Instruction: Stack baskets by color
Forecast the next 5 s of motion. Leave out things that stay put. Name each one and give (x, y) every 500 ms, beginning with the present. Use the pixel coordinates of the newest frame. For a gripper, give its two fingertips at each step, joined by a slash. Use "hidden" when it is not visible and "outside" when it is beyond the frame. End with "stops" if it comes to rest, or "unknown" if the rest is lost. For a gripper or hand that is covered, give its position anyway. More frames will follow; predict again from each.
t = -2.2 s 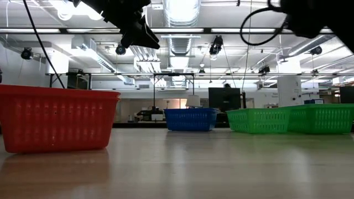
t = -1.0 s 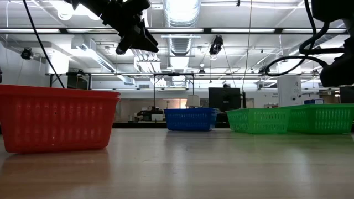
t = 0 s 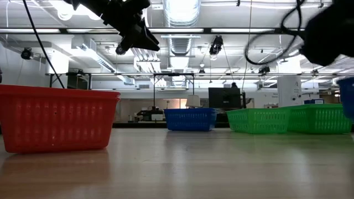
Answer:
blue plastic basket: (352, 99) (299, 71) (244, 69) (215, 80) (199, 90) (194, 98) (192, 106) (191, 116) stops
robot's left gripper: (157, 43)/(157, 48) (156, 47)/(156, 53) (151, 42)/(151, 47) (142, 31)/(143, 36) (141, 30)/(142, 34) (141, 30)/(142, 35) (141, 30)/(142, 35) (141, 30)/(142, 35) (143, 35)/(145, 40) (145, 46)/(148, 48) (140, 66)/(145, 67)
robot's right gripper: outside (283, 59)/(283, 59) (235, 69)/(235, 69) (200, 84)/(200, 84) (192, 89)/(192, 89) (189, 95)/(189, 95) (188, 95)/(189, 95) (183, 87)/(185, 87) (186, 74)/(186, 75) (202, 60)/(202, 61) (219, 49)/(219, 50)

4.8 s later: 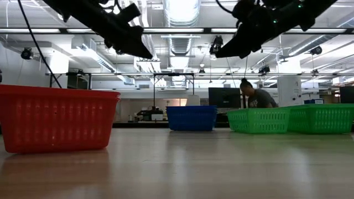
red plastic basket: hidden hidden hidden hidden hidden hidden hidden (114, 77) (125, 42) (112, 39) (96, 47)
robot's left gripper: (145, 55)/(150, 56) (122, 82)/(127, 84) (100, 98)/(97, 101) (96, 106)/(92, 110) (96, 114)/(93, 118) (92, 120)/(92, 120) (102, 109)/(102, 109) (124, 71)/(124, 71) (147, 28)/(147, 28) (128, 21)/(128, 21) (92, 34)/(92, 34)
robot's right gripper: (213, 54)/(213, 54) (224, 42)/(224, 43) (227, 46)/(227, 47) (228, 48)/(227, 48) (228, 48)/(227, 48) (228, 48)/(227, 48) (233, 46)/(232, 47) (230, 41)/(229, 42) (232, 35)/(231, 36) (234, 26)/(233, 26) (233, 21)/(232, 21)

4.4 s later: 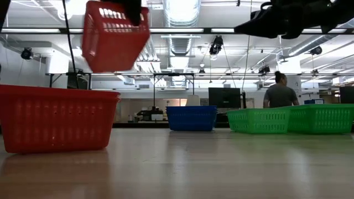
red plastic basket: (115, 37) (99, 45) (83, 53) (74, 55) (70, 56) (65, 60) (61, 62) (61, 62) (61, 62) (61, 65) (60, 77)
robot's left gripper: (137, 26)/(137, 26) (92, 27)/(92, 27) (90, 45)/(90, 45) (105, 48)/(105, 48) (99, 48)/(99, 48) (88, 64)/(88, 64) (90, 65)/(90, 63) (94, 43)/(95, 31) (85, 62)/(85, 61) (84, 62)/(84, 62) (86, 69)/(86, 66)

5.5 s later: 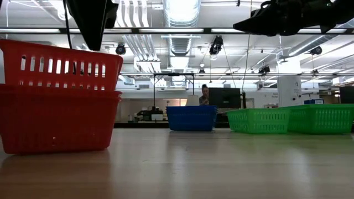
red plastic basket: (59, 80) (57, 109) stops
green plastic basket: (258, 121) (258, 121) (258, 121) (258, 121) (258, 121) (258, 121) (258, 121) (258, 121) (260, 121) (264, 100) (296, 92)
robot's left gripper: (94, 49)/(94, 37) (79, 71)/(79, 71) (142, 24)/(142, 23) (146, 19)/(146, 18) (119, 22)/(119, 22) (127, 7)/(127, 7) (131, 3)/(131, 3) (133, 9)/(133, 9) stops
robot's right gripper: (233, 25)/(233, 25) (233, 25)/(233, 25) (235, 25)/(234, 25) (235, 38)/(234, 38) (234, 39)/(234, 40) (245, 55)/(244, 55) (273, 69)/(273, 70) (273, 96)/(265, 97) (268, 122)/(264, 122) (265, 105)/(265, 105) (298, 74)/(298, 74)

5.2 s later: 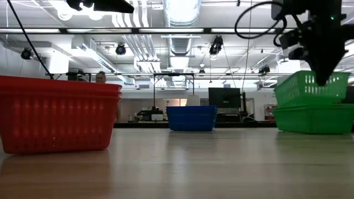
green plastic basket: (312, 90) (312, 100) (313, 115) stops
robot's left gripper: (133, 10)/(133, 10) (134, 7)/(134, 7) (134, 7)/(134, 7) (126, 2)/(126, 2) outside (72, 11)/(72, 11) (68, 24)/(68, 24) (73, 30)/(73, 30) stops
robot's right gripper: (317, 84)/(317, 84) (315, 91)/(312, 91) (306, 88)/(301, 88) (259, 82)/(257, 82) (243, 54)/(243, 54) (263, 44)/(263, 44) (277, 46)/(277, 46) (276, 57)/(275, 57) stops

